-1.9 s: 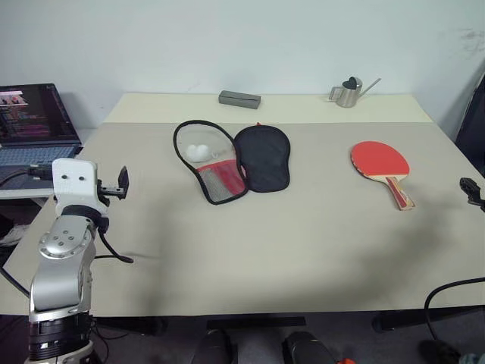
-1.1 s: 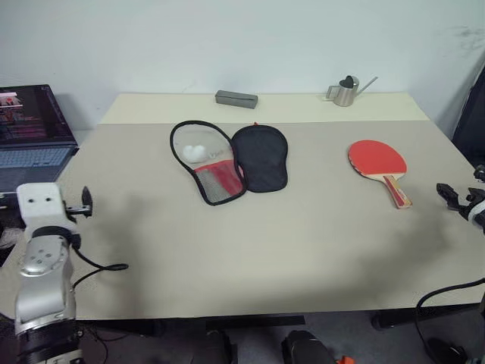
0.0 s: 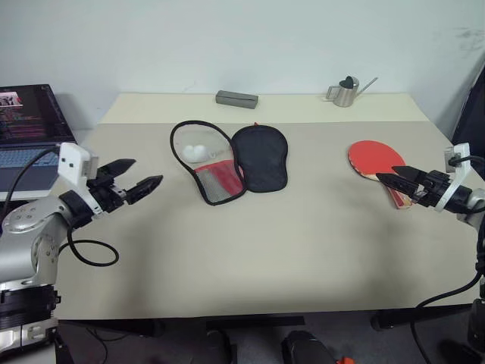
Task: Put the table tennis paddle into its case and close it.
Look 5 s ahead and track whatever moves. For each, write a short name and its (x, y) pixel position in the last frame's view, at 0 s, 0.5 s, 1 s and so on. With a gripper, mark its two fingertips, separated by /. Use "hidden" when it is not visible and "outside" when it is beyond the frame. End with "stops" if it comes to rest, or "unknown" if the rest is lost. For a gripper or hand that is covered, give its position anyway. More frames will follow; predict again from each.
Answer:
red and black paddle case: (232, 160) (232, 160) (232, 160) (232, 160) (232, 160) (231, 160) (229, 160) (251, 164) (271, 173) (279, 184) (280, 187)
white duck keychain: (195, 154) (195, 154) (195, 154) (195, 154) (195, 154) (194, 154) (196, 153) (211, 156) (228, 155) (239, 156) (241, 156)
left gripper: (136, 160)/(163, 176) (174, 158)/(191, 182) (179, 155)/(193, 177) (177, 152)/(192, 176) (183, 152)/(196, 176) (185, 152)/(199, 176) (192, 156)/(206, 180) (219, 174)/(231, 199) (236, 174)/(245, 201) (250, 181)/(256, 210) (252, 183)/(258, 213)
right gripper: (375, 174)/(392, 167) (338, 176)/(352, 162) (298, 166)/(314, 157) (281, 169)/(300, 160) (264, 172)/(283, 165) (269, 181)/(285, 174) (273, 182)/(279, 178) (301, 180)/(305, 177) (323, 192)/(325, 189) (329, 210)/(331, 206) (331, 211)/(332, 208)

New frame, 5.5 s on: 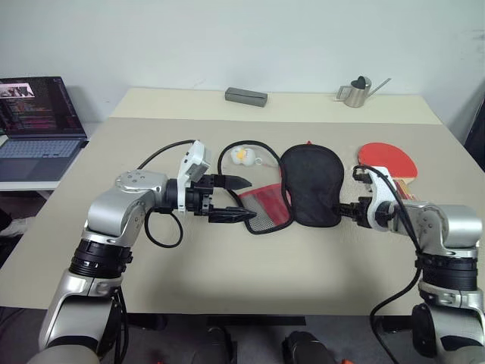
red table tennis paddle: (386, 168) (386, 168) (386, 168) (386, 168) (382, 168) (378, 168) (354, 165) (330, 162) (310, 161) (308, 169) (309, 171)
left gripper: (252, 184)/(258, 215) (255, 179)/(261, 210) (259, 173)/(264, 204) (262, 174)/(268, 206) (261, 174)/(268, 207) (258, 175)/(264, 206) (248, 175)/(254, 205) (237, 174)/(245, 204) (228, 174)/(237, 203) stops
right gripper: (332, 209)/(333, 206) (355, 194)/(368, 189) (377, 180)/(405, 174) (386, 193)/(410, 188) (380, 191)/(404, 187) (382, 191)/(396, 187) (358, 191)/(372, 187) (334, 190)/(348, 186) (314, 191)/(327, 187) (311, 200)/(324, 196) (311, 202)/(324, 199)

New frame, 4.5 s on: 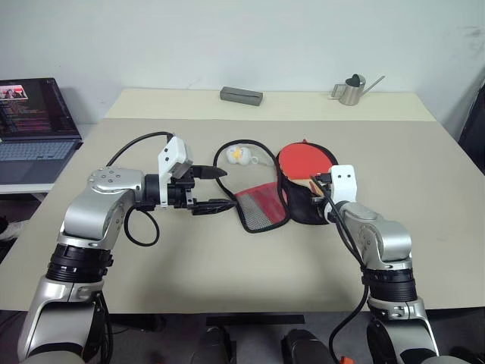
red and black paddle case: (280, 187) (280, 187) (280, 187) (280, 187) (280, 187) (280, 187) (280, 187) (280, 187) (291, 181) (306, 175) (319, 178)
left gripper: (228, 174)/(237, 203) (228, 174)/(237, 203) (228, 174)/(237, 203) (213, 166)/(225, 194) (197, 159)/(213, 184) (182, 158)/(198, 176) (193, 170)/(198, 175) (211, 172)/(213, 175) (244, 171)/(246, 174) (280, 170)/(282, 173) (308, 172)/(309, 175)
right gripper: (311, 200)/(324, 196) (311, 202)/(324, 199) (311, 205)/(326, 200) (300, 196)/(321, 188) (289, 187)/(316, 176) (300, 181)/(323, 163) (308, 177)/(327, 155) (310, 183)/(329, 159) (327, 187)/(348, 162) (347, 188)/(372, 164) (363, 192)/(391, 170)

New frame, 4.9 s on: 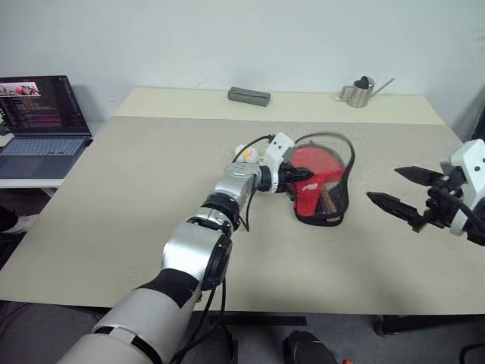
red table tennis paddle: (311, 172) (311, 172) (311, 172) (311, 172) (311, 172) (311, 172) (311, 172) (309, 174) (306, 179) (304, 185) (302, 199)
red and black paddle case: (319, 177) (317, 179) (314, 180) (312, 180) (312, 180) (312, 180) (312, 180) (310, 180) (306, 186) (303, 193) (303, 208)
left gripper: (312, 171)/(314, 174) (290, 173)/(291, 176) (268, 174)/(268, 177) (249, 169)/(249, 172) (245, 166)/(246, 169) (246, 167)/(247, 170) (247, 169)/(248, 172) (248, 172)/(249, 175) (242, 190)/(242, 193) (239, 208)/(239, 211) (237, 233)/(237, 236)
right gripper: (366, 193)/(394, 170) (352, 189)/(379, 170) (337, 186)/(363, 170) (325, 177)/(350, 168) (321, 185)/(344, 181) (319, 187)/(332, 185) (323, 192)/(327, 189) (324, 194)/(327, 191) (319, 202)/(321, 199) (315, 211)/(318, 208) (316, 229)/(318, 226)

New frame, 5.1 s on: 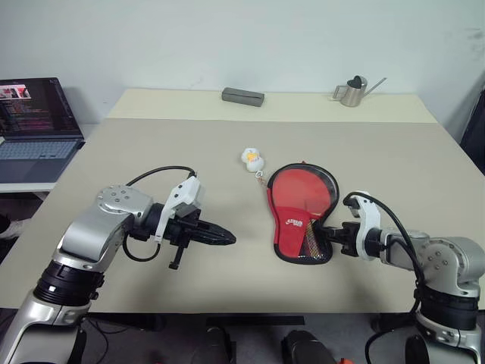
red table tennis paddle: (302, 202) (306, 216) (311, 224) (314, 227) (314, 228) (309, 226) stops
red and black paddle case: (302, 212) (307, 230) (312, 239) (316, 243) (316, 244) (310, 241) stops
white duck keychain: (253, 160) (260, 171) (264, 178) stops
left gripper: (236, 238)/(236, 242) (236, 245)/(236, 248) (236, 254)/(236, 257) (236, 258)/(235, 261) (236, 259)/(236, 262) (238, 259)/(237, 262) (239, 258)/(239, 261) (243, 240)/(242, 243) (231, 196)/(232, 199) (232, 200)/(233, 203) (233, 195)/(233, 197)
right gripper: (316, 233)/(318, 230) (324, 253)/(326, 249) (330, 263)/(332, 259) (334, 267)/(336, 263) (334, 268)/(336, 265) (340, 267)/(342, 264) (360, 246)/(361, 243) (343, 222)/(358, 208) (311, 212)/(327, 190) (283, 219)/(296, 196) (289, 217)/(305, 196)

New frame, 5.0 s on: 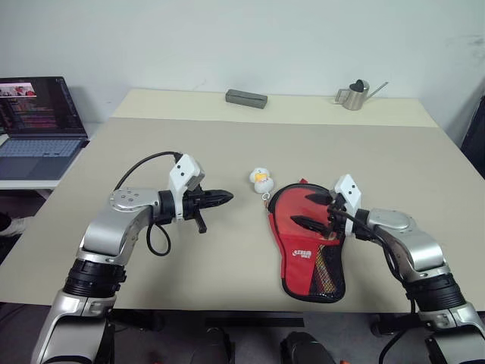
white duck keychain: (261, 181) (258, 182) (258, 182) (258, 182) (258, 182) (258, 182) (259, 181) (260, 182) (265, 180) (272, 168) (279, 165)
left gripper: (233, 195)/(233, 197) (236, 190)/(236, 193) (243, 174)/(246, 177) (240, 163)/(260, 172) (246, 173)/(266, 183) (250, 180)/(268, 190) (256, 182)/(265, 187) (259, 183)/(264, 187) (263, 182)/(269, 185) (271, 170)/(276, 173) (277, 166)/(282, 169)
right gripper: (289, 217)/(305, 196) (281, 221)/(296, 199) (279, 220)/(295, 199) (277, 221)/(293, 199) (274, 220)/(290, 200) (274, 219)/(291, 200) (275, 220)/(292, 201) (275, 218)/(293, 200) (275, 216)/(293, 199) (276, 217)/(294, 199) (278, 220)/(296, 201)

